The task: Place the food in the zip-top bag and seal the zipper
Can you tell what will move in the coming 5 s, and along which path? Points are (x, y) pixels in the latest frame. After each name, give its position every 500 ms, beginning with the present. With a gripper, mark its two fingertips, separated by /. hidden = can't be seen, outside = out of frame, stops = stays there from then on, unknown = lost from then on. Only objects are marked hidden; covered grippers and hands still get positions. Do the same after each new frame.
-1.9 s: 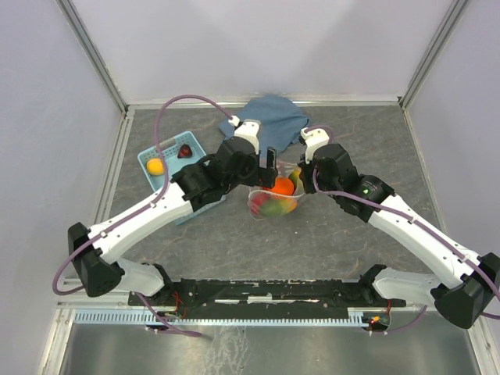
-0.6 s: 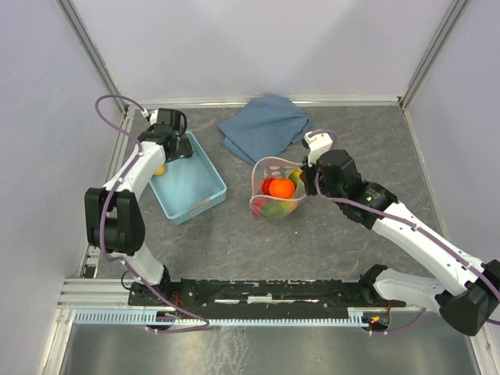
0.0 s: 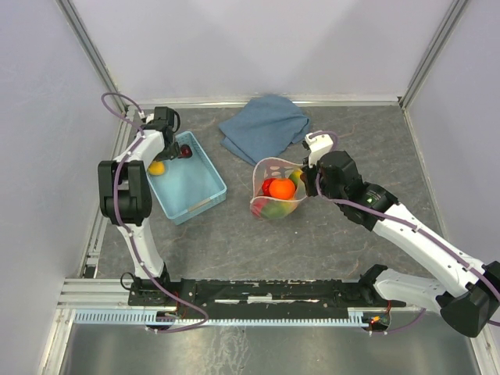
yellow lemon: (155, 166) (160, 166) (163, 165) (162, 159) hidden (244, 153) (280, 167) hidden hidden hidden (268, 202)
robot's left gripper: (148, 165)/(169, 159) (151, 171)/(171, 166) (156, 169)/(171, 165) (161, 157)/(177, 153) (194, 152)/(212, 150) (240, 157)/(258, 162) (271, 167)/(288, 178) (267, 177)/(284, 188) (258, 181)/(280, 196) (251, 174)/(275, 188) (246, 172)/(264, 180)

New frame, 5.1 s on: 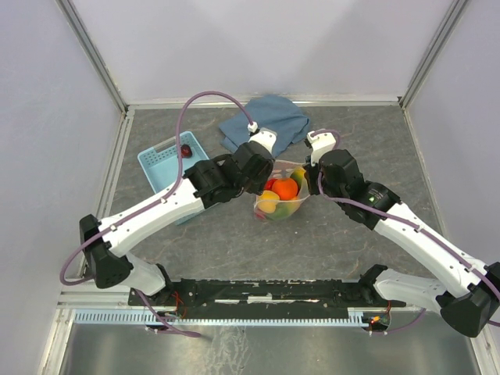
dark red fruit: (184, 152) (184, 152) (184, 152) (184, 152) hidden hidden hidden (184, 152) (184, 153) (184, 161) (186, 168)
robot's left gripper: (250, 175)/(263, 180) (264, 181)/(264, 181) (261, 178)/(261, 178) (256, 176)/(263, 179) (218, 159)/(239, 161) (178, 157)/(198, 149) (172, 160)/(190, 150) (176, 157)/(193, 148) (176, 157)/(191, 150) (177, 162)/(188, 157) (181, 171)/(190, 165)

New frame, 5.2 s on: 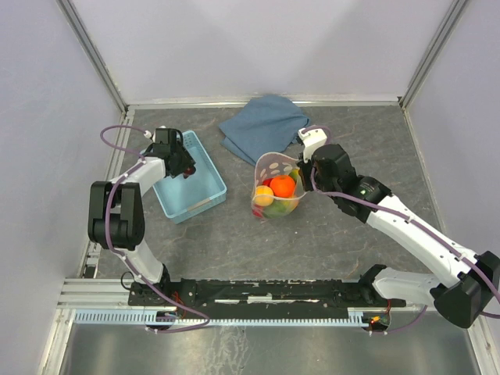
yellow lemon: (263, 196) (263, 196) (263, 195) (262, 196) (262, 196) (262, 197) (262, 197) (263, 198) (264, 197) (256, 199) (249, 199)
dark red fruit: (188, 170) (195, 168) (218, 160) (252, 164) (277, 173) (277, 203) (277, 205) (277, 205) (278, 205) (272, 204) (264, 207)
clear zip-top bag with fruit: (277, 186) (277, 186) (277, 186) (277, 186) (276, 187) (276, 187) (276, 187) (277, 188) (278, 189) (272, 194) (268, 198)
robot's left gripper: (183, 170)/(192, 164) (191, 168)/(200, 161) (213, 154)/(222, 148) (248, 155)/(257, 152) (273, 164)/(283, 163) (276, 162)/(292, 162) (256, 169)/(274, 172) (246, 193)/(263, 199) (257, 196)/(266, 203) (256, 196)/(256, 196) (243, 198)/(243, 198)
robot's right gripper: (299, 171)/(299, 171) (298, 173)/(298, 173) (298, 172)/(298, 172) (296, 172)/(296, 172) (295, 173)/(295, 173) (296, 173)/(296, 173) (297, 173)/(297, 173) (300, 174)/(300, 174) (301, 175)/(301, 175) (302, 174)/(304, 173) (303, 168)/(314, 161)

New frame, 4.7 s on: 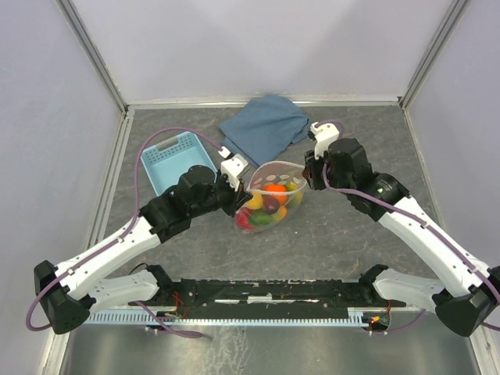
yellow lemon: (253, 200) (245, 198) (233, 197) (231, 198) (229, 198) (227, 195) (229, 189) (236, 188) (240, 191) stops
dark red fruit: (270, 204) (261, 207) (251, 205) (249, 206) (247, 206) (243, 203) (240, 195) (244, 194) (249, 197) stops
clear zip-top bag with fruit: (270, 196) (266, 198) (256, 197) (254, 198) (251, 198) (249, 198) (252, 199) (258, 195) (262, 196) stops
robot's left gripper: (253, 196)/(253, 196) (238, 195)/(238, 195) (229, 190)/(229, 190) (227, 194)/(227, 194) (226, 194)/(226, 194) (221, 190)/(221, 190) (211, 181)/(214, 183) (218, 163)/(230, 176) (271, 162)/(277, 180) (298, 174)/(299, 186) (302, 183)/(302, 185)
robot's right gripper: (303, 172)/(309, 170) (305, 169)/(316, 161) (303, 176)/(313, 163) (288, 191)/(296, 176) (280, 191)/(285, 176) (284, 186)/(284, 186) (289, 188)/(289, 188) (291, 186)/(291, 186) stops

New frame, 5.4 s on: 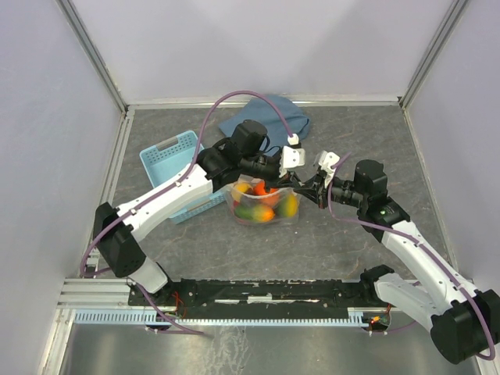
yellow lemon: (241, 191) (240, 193) (243, 197) (251, 197) (261, 196) (264, 194) (265, 191) (256, 175) (253, 170) stops
dark red fruit: (249, 198) (249, 199) (252, 200) (263, 199) (274, 197) (279, 197) (276, 190) (262, 166) (257, 156) stops
clear zip-top bag with fruit: (263, 199) (263, 201) (265, 201) (274, 199) (283, 197) (286, 195) (285, 191) (276, 174) (273, 167) stops
robot's left gripper: (300, 185)/(300, 185) (277, 183)/(277, 183) (253, 187)/(253, 187) (240, 191)/(240, 191) (241, 193)/(241, 193) (246, 202)/(246, 202) (239, 197)/(243, 199) (209, 183)/(224, 187) (145, 180)/(171, 179) (132, 187)/(159, 183) (127, 187)/(154, 181)
robot's right gripper: (294, 188)/(294, 188) (296, 185)/(296, 185) (299, 181)/(299, 181) (313, 172)/(313, 172) (323, 168)/(323, 168) (325, 168)/(330, 166) (330, 171)/(356, 168) (355, 177)/(384, 179) (386, 191)/(418, 198) (392, 196)/(425, 205) (392, 196)/(425, 206)

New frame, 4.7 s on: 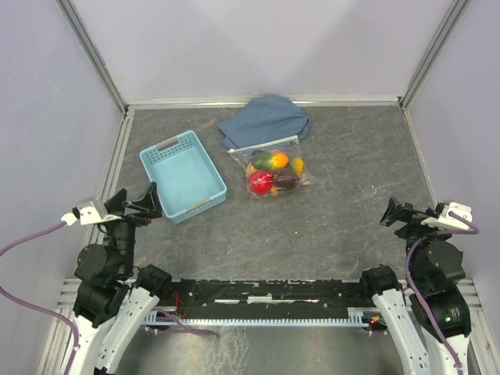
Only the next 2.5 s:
robot's left gripper: (127, 187)/(154, 181) (128, 187)/(155, 181) (130, 186)/(157, 181) (139, 186)/(166, 184) stops

